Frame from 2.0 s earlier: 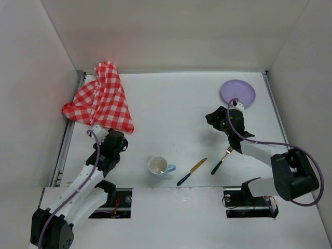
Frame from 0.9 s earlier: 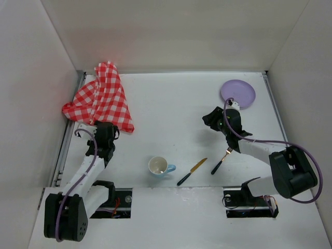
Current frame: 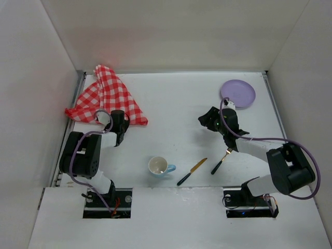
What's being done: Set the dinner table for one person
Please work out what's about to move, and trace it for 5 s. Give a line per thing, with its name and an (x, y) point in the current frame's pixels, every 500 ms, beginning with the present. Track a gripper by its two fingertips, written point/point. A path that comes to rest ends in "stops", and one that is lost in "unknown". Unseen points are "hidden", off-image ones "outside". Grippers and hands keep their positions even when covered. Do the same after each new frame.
red checkered cloth: (107, 100) (142, 102) (142, 102) (142, 102) (142, 102) (142, 102) (154, 97) (157, 103) (157, 103) (156, 104) (152, 109)
left gripper: (115, 117)/(117, 118) (147, 123)/(149, 125) (121, 112)/(139, 116) (104, 124)/(124, 126) (100, 130)/(119, 131) (96, 136)/(115, 136) (114, 125)/(131, 133) (139, 110)/(152, 121) (156, 100)/(166, 104) (156, 109)/(158, 110) (132, 133)/(136, 135)
right gripper: (198, 118)/(202, 125) (199, 117)/(202, 124) (172, 117)/(178, 126) (145, 118)/(149, 125) (136, 116)/(140, 122) (127, 115)/(130, 119) (197, 92)/(196, 96) (203, 122)/(201, 127) (203, 121)/(202, 124) stops

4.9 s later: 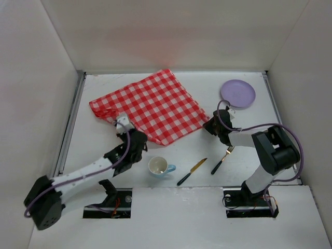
red checkered cloth: (153, 107) (147, 116) (146, 116) (147, 115) (149, 115) (162, 114) (169, 114) stops
left gripper: (136, 134)/(139, 135) (117, 129)/(124, 135) (110, 133)/(116, 136) (111, 133)/(114, 135) (105, 128)/(117, 130) (121, 121)/(127, 123) (130, 116)/(133, 118) (126, 113)/(132, 117) (118, 123)/(130, 131) (118, 140)/(125, 146) (119, 141)/(122, 144)
right gripper: (204, 123)/(203, 126) (205, 122)/(204, 125) (206, 122)/(205, 125) (204, 121)/(203, 125) (205, 122)/(204, 125) (213, 131)/(212, 134) (215, 138)/(214, 141) (213, 136)/(213, 140) (213, 134)/(212, 139) (214, 140)/(213, 143) (212, 141)/(211, 145)

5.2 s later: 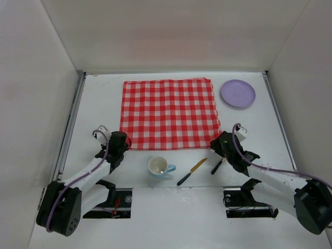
purple plate: (238, 93) (238, 93) (238, 93) (236, 92) (232, 76) (200, 85) (165, 109) (165, 115) stops
light blue mug: (160, 167) (160, 167) (160, 167) (160, 167) (160, 167) (160, 167) (160, 167) (160, 167) (160, 167) (160, 167) (168, 148)
left gripper: (119, 141)/(122, 143) (118, 131)/(131, 137) (125, 130)/(138, 133) (125, 129)/(138, 130) (125, 129)/(137, 130) (124, 129)/(137, 130) (122, 129)/(135, 131) stops
right gripper: (211, 142)/(211, 146) (226, 124)/(227, 129) (242, 103)/(246, 110) (244, 98)/(247, 103) (243, 88)/(245, 91) (215, 93)/(215, 97) (183, 109)/(182, 113) (180, 116)/(178, 124) (166, 129)/(166, 146) (162, 151)/(166, 163) (172, 143)/(176, 147)

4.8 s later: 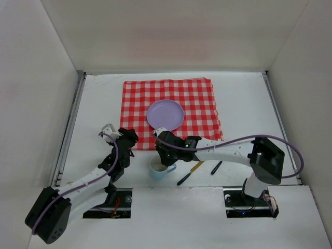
light blue mug: (160, 168) (178, 123) (202, 86) (203, 92) stops
gold knife with dark handle: (192, 172) (192, 172) (192, 172) (192, 172) (192, 172) (192, 172) (192, 172) (192, 172) (191, 160) (188, 130) hidden
left gripper: (120, 128)/(134, 130) (120, 128)/(134, 130) (122, 129)/(136, 131) (124, 129)/(136, 132) (143, 140)/(157, 145) (162, 150)/(178, 158) (176, 160)/(192, 173) (183, 171)/(192, 180) (185, 164)/(187, 166) (185, 135)/(188, 136) (189, 124)/(192, 124)
right gripper: (163, 162)/(167, 165) (183, 119)/(187, 124) (206, 84)/(209, 87) (205, 88)/(209, 91) (211, 102)/(214, 108) (218, 117)/(219, 125) (220, 123)/(221, 131) (221, 120)/(222, 130) stops

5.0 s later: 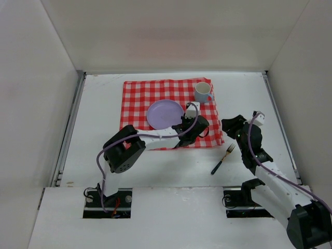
gold fork with dark handle: (223, 159) (223, 159) (223, 159) (223, 159) (223, 159) (224, 160) (213, 160) (152, 124) (141, 119) (140, 120) hidden
left gripper: (189, 123)/(192, 124) (188, 123)/(193, 124) (185, 123)/(200, 124) (199, 146)/(217, 156) (209, 153)/(227, 168) (214, 162)/(221, 168) (204, 166)/(207, 168) (148, 130)/(151, 131) (139, 126)/(142, 126) (138, 125)/(144, 126) (134, 119)/(149, 119)
right gripper: (222, 120)/(223, 130) (222, 120)/(223, 130) (230, 120)/(230, 130) (240, 121)/(239, 131) (241, 121)/(239, 131) (241, 121)/(239, 131) (245, 120)/(243, 130) (239, 122)/(238, 131) (234, 122)/(234, 131) stops

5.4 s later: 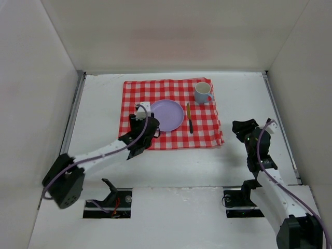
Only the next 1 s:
left gripper: (132, 115)/(153, 114) (110, 136)/(131, 128) (105, 142)/(124, 130)
right gripper: (233, 121)/(233, 131) (228, 125)/(226, 133) (227, 124)/(225, 132)

